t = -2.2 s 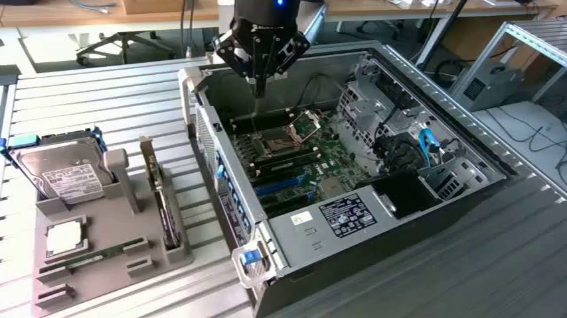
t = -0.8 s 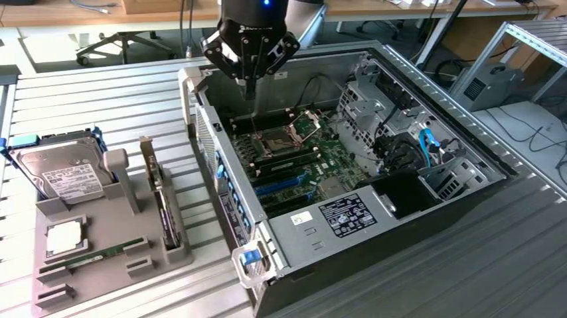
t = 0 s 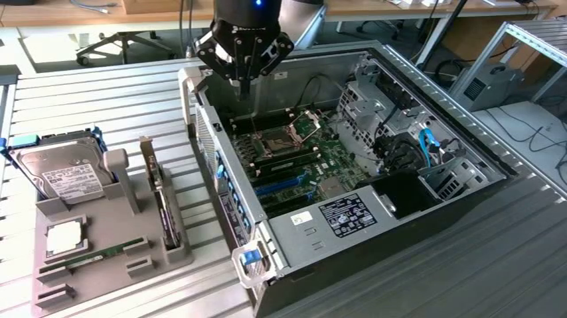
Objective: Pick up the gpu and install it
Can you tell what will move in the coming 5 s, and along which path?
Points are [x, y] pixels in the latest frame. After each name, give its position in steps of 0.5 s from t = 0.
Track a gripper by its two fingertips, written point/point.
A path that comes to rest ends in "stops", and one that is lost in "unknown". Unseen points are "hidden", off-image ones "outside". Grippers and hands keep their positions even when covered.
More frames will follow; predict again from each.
gripper: [245, 96]/[245, 96] [237, 98]/[237, 98] [229, 99]/[229, 99] [228, 99]/[227, 99] [226, 100]/[226, 100] [225, 100]/[224, 100] [223, 100]/[223, 100] [221, 100]/[220, 100] stops

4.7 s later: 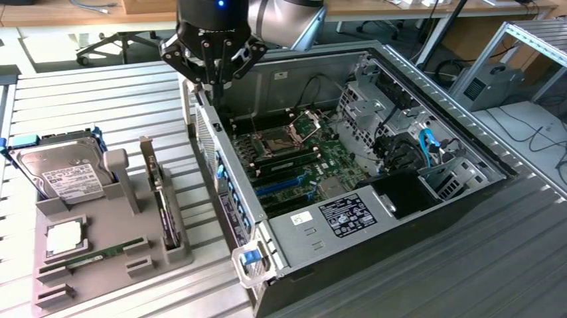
gripper: [218, 101]/[218, 101] [217, 101]/[217, 101] [216, 101]/[215, 101] [214, 102]/[214, 102] [212, 102]/[211, 102] [211, 102]/[210, 102] stops

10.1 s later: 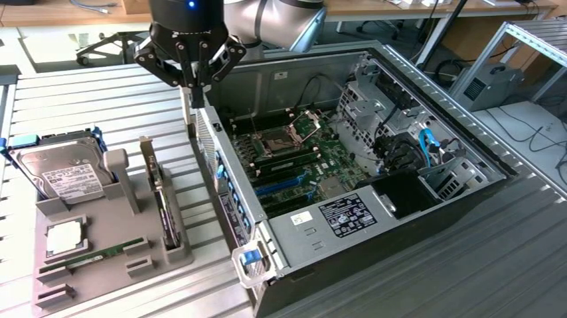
gripper: [199, 104]/[198, 104] [198, 104]/[197, 104] [197, 105]/[196, 105] [196, 105]/[195, 105] [194, 105]/[194, 105] [192, 105]/[192, 105] [191, 105]/[190, 106] [189, 106]/[189, 106] [187, 106]/[186, 106] [185, 107]/[184, 107] [182, 107]/[182, 107]

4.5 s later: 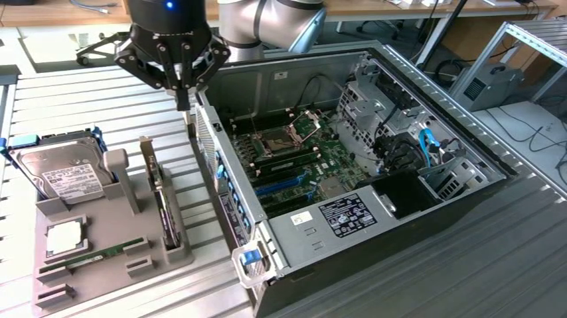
gripper: [185, 107]/[184, 107] [182, 107]/[182, 107] [181, 107]/[180, 107] [180, 107]/[179, 107] [179, 108]/[178, 108] [177, 108]/[177, 108] [176, 108]/[176, 108] stops

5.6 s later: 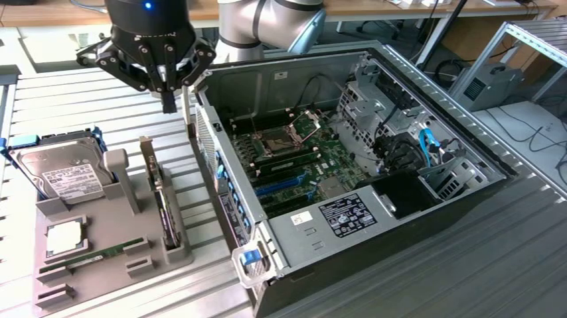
gripper: [171, 109]/[171, 109] [170, 109]/[169, 109] [168, 109]/[168, 109] [167, 110]/[167, 110] [166, 110]/[166, 110] [164, 110]/[164, 110] [163, 110]/[162, 110] [162, 110]/[162, 110] [161, 110]/[161, 111] [159, 111]/[158, 111] [156, 111]/[156, 111]

